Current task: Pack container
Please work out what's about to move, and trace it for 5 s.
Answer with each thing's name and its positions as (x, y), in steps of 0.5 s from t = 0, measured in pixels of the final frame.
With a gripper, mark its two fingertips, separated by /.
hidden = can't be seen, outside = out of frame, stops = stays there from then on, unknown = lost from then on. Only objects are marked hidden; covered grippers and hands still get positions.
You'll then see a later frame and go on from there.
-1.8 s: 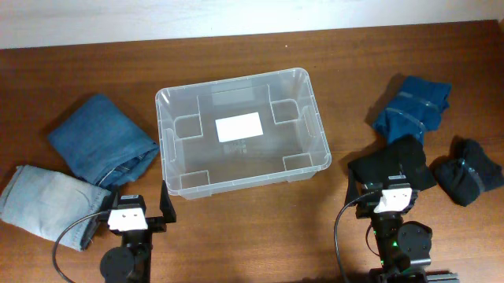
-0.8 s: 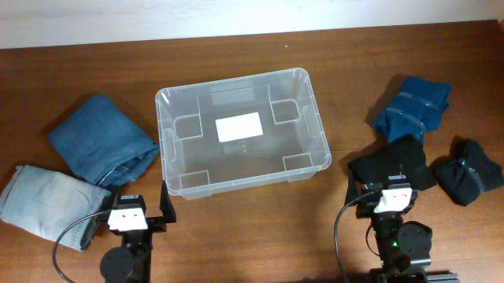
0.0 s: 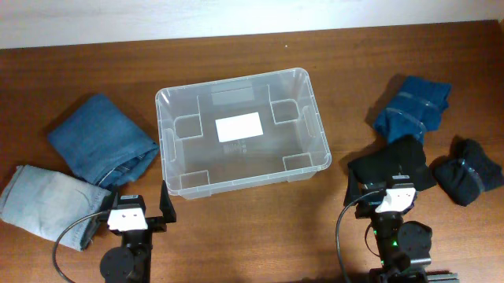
large black taped garment: (392, 170) (392, 170) (392, 170) (392, 170) (383, 168) (315, 163) (247, 158) (206, 155) stops
blue taped garment: (413, 112) (413, 112) (413, 112) (413, 112) (413, 112) (413, 112) (413, 112) (413, 112) (413, 112) (410, 112) (409, 92)
left gripper: (117, 184)/(164, 180) (102, 146)/(144, 145) (117, 137)/(153, 137) (117, 135)/(153, 134) (117, 135)/(153, 134) (97, 146)/(132, 139) (78, 157)/(110, 144) (66, 164)/(98, 147) stops
right gripper: (350, 170)/(400, 165) (369, 162)/(411, 151) (414, 154)/(425, 134) (402, 182)/(411, 164) (395, 178)/(400, 170) (325, 171)/(330, 163) (255, 164)/(261, 156) (266, 146)/(272, 136) (400, 112)/(406, 97) (413, 113)/(417, 103) (415, 100)/(417, 92)

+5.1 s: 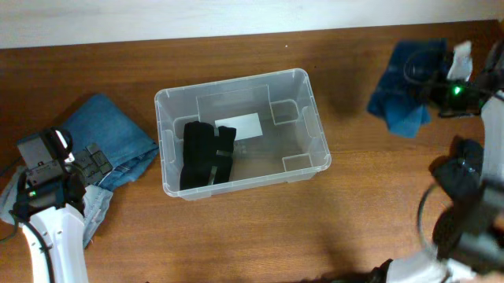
blue taped garment: (409, 86) (292, 108) (278, 127) (272, 134) (272, 134) (272, 134) (272, 134) (275, 132) (278, 128) stops
small black taped garment: (468, 172) (468, 172) (468, 172) (468, 172) (466, 170) (446, 119) (327, 79) (244, 147) stops
folded light blue jeans: (54, 206) (54, 206) (54, 206) (54, 206) (54, 206) (54, 206) (54, 206) (54, 206) (54, 205) (57, 200) (54, 168)
left gripper: (66, 164)/(98, 147) (66, 164)/(98, 147) (66, 164)/(98, 147) (66, 164)/(98, 147) (66, 164)/(98, 147) (66, 164)/(98, 147) (66, 163)/(98, 147) (61, 166)/(91, 150) (40, 182)/(66, 172) (49, 198)/(63, 198) (47, 177)/(53, 183)
right gripper: (416, 96)/(418, 88) (295, 115)/(293, 107) (309, 99)/(305, 77) (419, 131)/(413, 111) (476, 169)/(477, 158) (450, 132)/(454, 124) (327, 105)/(329, 99) (248, 144)/(253, 141) (297, 109)/(289, 80) (308, 110)/(302, 80) (321, 108)/(316, 77)

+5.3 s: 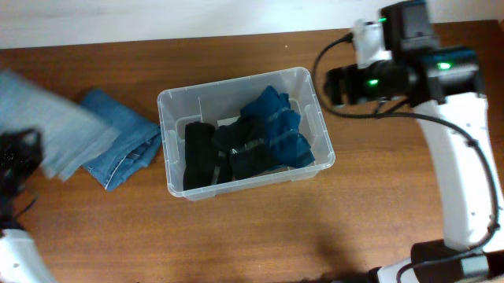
folded light blue jeans: (49, 123) (196, 123) (283, 123) stops
folded dark blue jeans: (108, 138) (108, 138) (108, 138) (108, 138) (109, 138) (108, 128) (103, 96) (148, 112) (192, 128) (219, 138) (219, 138)
left gripper: (35, 131)/(41, 138) (187, 124)/(191, 133) (253, 108)/(258, 117) (175, 90)/(187, 100) (72, 121)/(88, 133) (95, 129)/(98, 136) (92, 95)/(94, 104) (128, 88)/(131, 104) (163, 81)/(168, 104) (206, 93)/(209, 118) (223, 105)/(225, 128)
right gripper: (331, 104)/(327, 72) (377, 103)/(379, 68) (405, 102)/(410, 66) (405, 102)/(410, 66) (404, 103)/(410, 67) (402, 105)/(408, 68) (402, 105)/(408, 68) (402, 105)/(408, 68) (402, 105)/(408, 68) (403, 105)/(408, 68) (390, 104)/(394, 68)

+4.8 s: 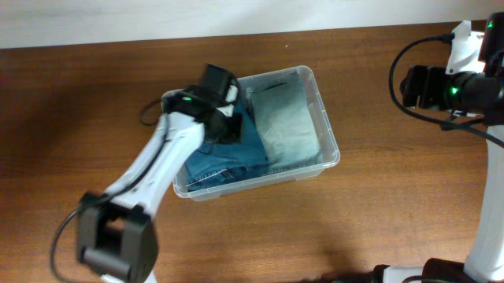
left gripper: (239, 118)/(239, 140) (200, 85)/(205, 110) (139, 86)/(147, 114) (84, 149)/(126, 155) (102, 200)/(139, 215) (102, 200)/(139, 215) (102, 200)/(139, 215) (102, 200)/(139, 215) (104, 200)/(143, 207) (110, 187)/(156, 178) (117, 184)/(164, 180)
right gripper: (403, 105)/(409, 68) (371, 102)/(372, 67) (353, 95)/(352, 64) (372, 168)/(372, 134) (367, 247)/(363, 209) (361, 197)/(415, 187) (343, 171)/(391, 160) stops

